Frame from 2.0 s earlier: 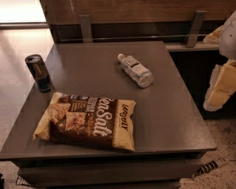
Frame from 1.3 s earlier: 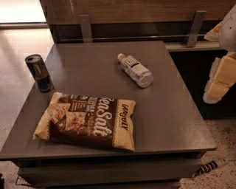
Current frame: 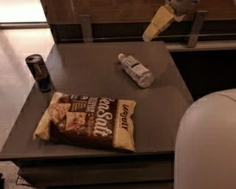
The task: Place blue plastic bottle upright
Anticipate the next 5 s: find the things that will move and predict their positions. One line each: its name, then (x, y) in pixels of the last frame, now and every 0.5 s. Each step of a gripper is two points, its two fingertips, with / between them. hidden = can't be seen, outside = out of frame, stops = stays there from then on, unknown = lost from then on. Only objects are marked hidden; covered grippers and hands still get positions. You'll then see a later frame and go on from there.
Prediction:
robot gripper with yellow fingers: (146, 39)/(178, 21) (132, 42)/(168, 27) (119, 45)/(158, 34) (117, 53)/(156, 43) (117, 56)/(157, 46) (118, 60)/(159, 49) (121, 63)/(160, 52) (118, 67)/(155, 56) (117, 75)/(152, 61) (123, 75)/(148, 63) (129, 76)/(145, 65)

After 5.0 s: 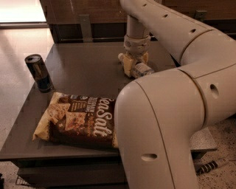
clear plastic bottle with blue label: (138, 69) (135, 69) (135, 69) (138, 57) (145, 42) (156, 38) (164, 42) (158, 42) (143, 40) (142, 45) (139, 51)
robot gripper with yellow fingers: (129, 76)/(145, 65) (126, 77)/(142, 66) (126, 76)/(141, 65) (128, 65)/(145, 54) (135, 49)/(153, 38) (145, 45)/(160, 34) (152, 49)/(163, 37) (147, 50)/(154, 36) (136, 49)/(141, 35) (134, 56)/(139, 39) (132, 61)/(136, 44)

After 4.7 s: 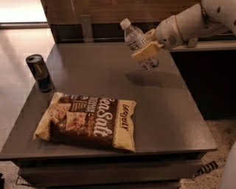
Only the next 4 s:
clear plastic bottle with blue label: (141, 47) (139, 53) (137, 53) (136, 52) (139, 55) (140, 56) (142, 57) stops
robot gripper with yellow fingers: (133, 58)/(138, 41) (131, 63)/(136, 46) (129, 61)/(133, 47) (128, 59)/(133, 46) (131, 63)/(136, 49) (133, 64)/(138, 50) (134, 65)/(141, 52) stops

